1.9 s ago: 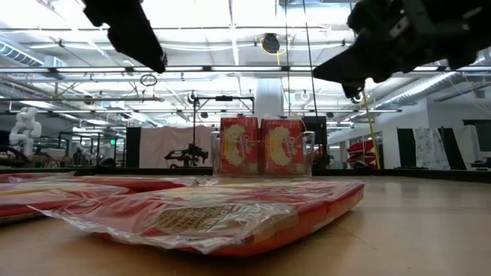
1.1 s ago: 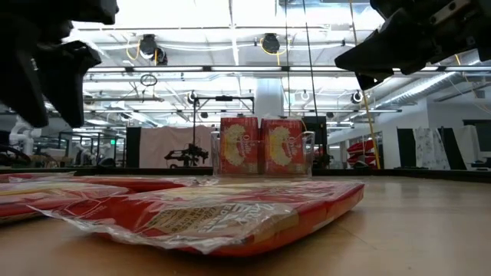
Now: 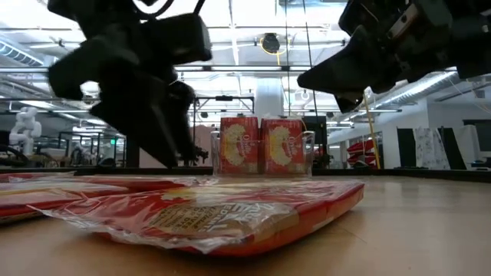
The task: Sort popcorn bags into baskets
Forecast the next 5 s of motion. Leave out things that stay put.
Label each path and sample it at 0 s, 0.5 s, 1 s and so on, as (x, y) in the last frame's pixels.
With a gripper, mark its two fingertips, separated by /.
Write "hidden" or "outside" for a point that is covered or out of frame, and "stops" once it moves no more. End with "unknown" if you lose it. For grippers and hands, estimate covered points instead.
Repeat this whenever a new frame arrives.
red popcorn bag: (123, 184) (127, 182) (141, 182) (141, 182) (142, 182) (158, 175) (212, 144) (242, 130) (255, 127) (259, 126) (260, 127)
robot's left gripper: (192, 160)/(173, 166) (199, 173)/(194, 187) (167, 141)/(175, 142) (169, 162)/(180, 159) (167, 191)/(178, 189) (191, 183)/(192, 183) (227, 112)/(227, 112) (245, 77)/(246, 77) (244, 79)/(244, 79) (246, 76)/(246, 76) (235, 83)/(239, 76)
robot's right gripper: (301, 83)/(301, 83) (301, 86)/(301, 86) (302, 90)/(302, 90) (304, 91)/(304, 92) (304, 91)/(304, 91) (300, 96)/(300, 96) (290, 103)/(293, 111) (281, 90)/(289, 100) (282, 117)/(288, 120) (281, 117)/(283, 119) (282, 122)/(282, 122)

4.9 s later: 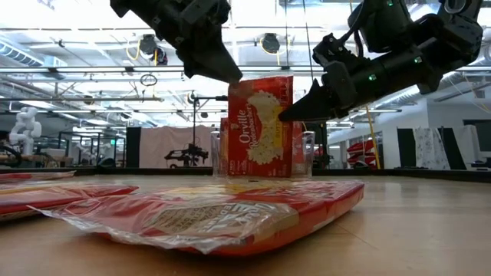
red popcorn bag: (260, 126) (259, 129) (259, 131) (258, 125) (254, 95) (226, 88) (224, 126) (224, 127) (230, 117) (240, 69) (249, 20)
robot's left gripper: (239, 82)/(241, 77) (239, 78)/(241, 71) (243, 101)/(243, 97) (248, 103)/(248, 103) (240, 69)/(240, 69) (218, 58)/(218, 58) (214, 93)/(214, 93) (215, 93)/(215, 93) (224, 88)/(223, 84) (219, 73)/(220, 69) (215, 21)/(218, 13)
robot's right gripper: (281, 118)/(281, 119) (281, 124)/(281, 124) (280, 124)/(280, 124) (280, 124)/(280, 124) (287, 95)/(289, 97) (296, 97)/(300, 102) (244, 46)/(249, 52) (236, 91)/(240, 93) (250, 104)/(250, 104) (284, 61)/(284, 61) outside

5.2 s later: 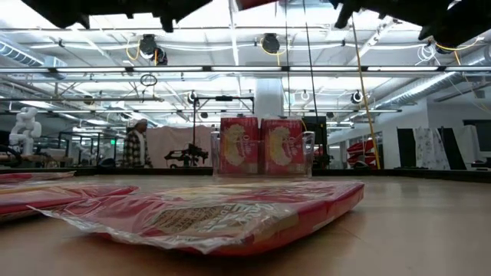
red popcorn bag: (253, 0) hidden hidden hidden (249, 42) (247, 88) (236, 119) (233, 126) (233, 133) (235, 136) (236, 138)
robot's left gripper: outside outside outside outside (229, 7)/(229, 6) (237, 69)/(237, 69) (229, 100)/(229, 100) (227, 107)/(227, 107) (227, 117)/(226, 117) (229, 117)/(229, 117) (231, 117)/(230, 118)
robot's right gripper: outside outside outside outside (308, 46)/(312, 52) (320, 70)/(323, 74) stops

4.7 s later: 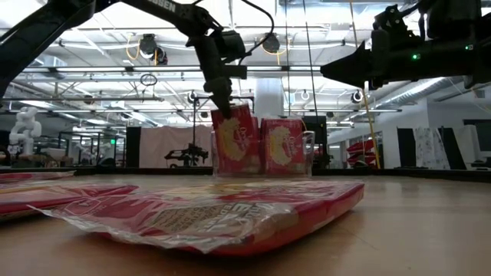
red popcorn bag: (221, 212) (221, 212) (221, 212) (221, 212) (221, 212) (219, 213) (215, 214) (215, 210) (216, 207) (224, 192) (245, 153)
robot's left gripper: (230, 118)/(229, 118) (234, 114)/(234, 116) (236, 103)/(238, 106) (240, 75)/(242, 75) (251, 73)/(250, 70) (274, 34)/(277, 18) (271, 43)/(279, 21) (264, 125)/(272, 111) (271, 198)/(281, 190) (273, 51)/(281, 34) (258, 75)/(269, 53)
robot's right gripper: (321, 70)/(323, 74) (321, 70)/(323, 74) (321, 71)/(323, 75) (323, 75)/(323, 82) (341, 84)/(337, 96) (348, 78)/(341, 102) (373, 162)/(365, 180) (379, 181)/(361, 186) (356, 205)/(349, 204) (342, 146)/(342, 146) (308, 77)/(308, 77)

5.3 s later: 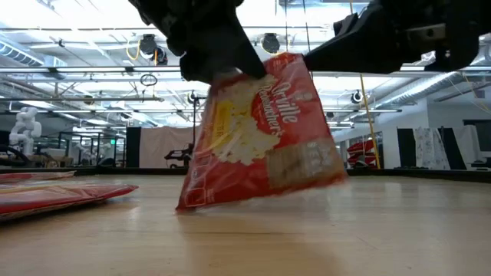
red popcorn bag: (259, 136) (296, 140) (285, 126) (266, 121) (249, 119) (248, 122) (248, 125) (258, 127) (276, 128) (286, 127) (284, 125)
robot's left gripper: (251, 92)/(260, 72) (246, 112)/(245, 105) (244, 90)/(244, 90) (241, 54)/(241, 54) (227, 84)/(227, 84) (231, 92)/(231, 92) (232, 96)/(232, 96) (215, 90)/(221, 94) (212, 96)/(218, 98) (234, 96)/(239, 90) (255, 121)/(260, 115)
robot's right gripper: (302, 65)/(302, 65) (299, 68)/(299, 68) (306, 49)/(305, 50) (301, 17)/(303, 28) (268, 28)/(270, 40) (258, 65)/(260, 71) (256, 100)/(257, 101) (265, 105)/(265, 105) (292, 102)/(292, 102) (303, 101)/(303, 101) (300, 96)/(300, 96)

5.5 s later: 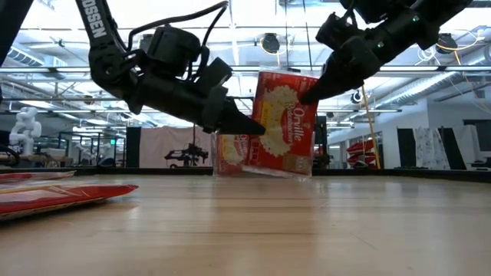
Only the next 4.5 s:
red popcorn bag: (282, 123) (277, 132) (277, 132) (276, 133) (279, 120) (285, 97) (287, 114) (289, 131) (289, 134) (289, 140)
robot's left gripper: (264, 131)/(264, 131) (259, 139)/(260, 139) (258, 140)/(259, 140) (258, 140)/(259, 140) (256, 136)/(259, 135) (231, 107)/(239, 101) (230, 112)/(236, 108) (228, 116)/(233, 112) stops
robot's right gripper: (302, 100)/(302, 100) (301, 69)/(302, 72) (282, 89)/(282, 89) (284, 103)/(283, 103) (287, 101)/(286, 101) (293, 69)/(293, 69) (291, 75)/(291, 75) (293, 105)/(293, 105) (292, 108)/(292, 108) (292, 116)/(292, 116)

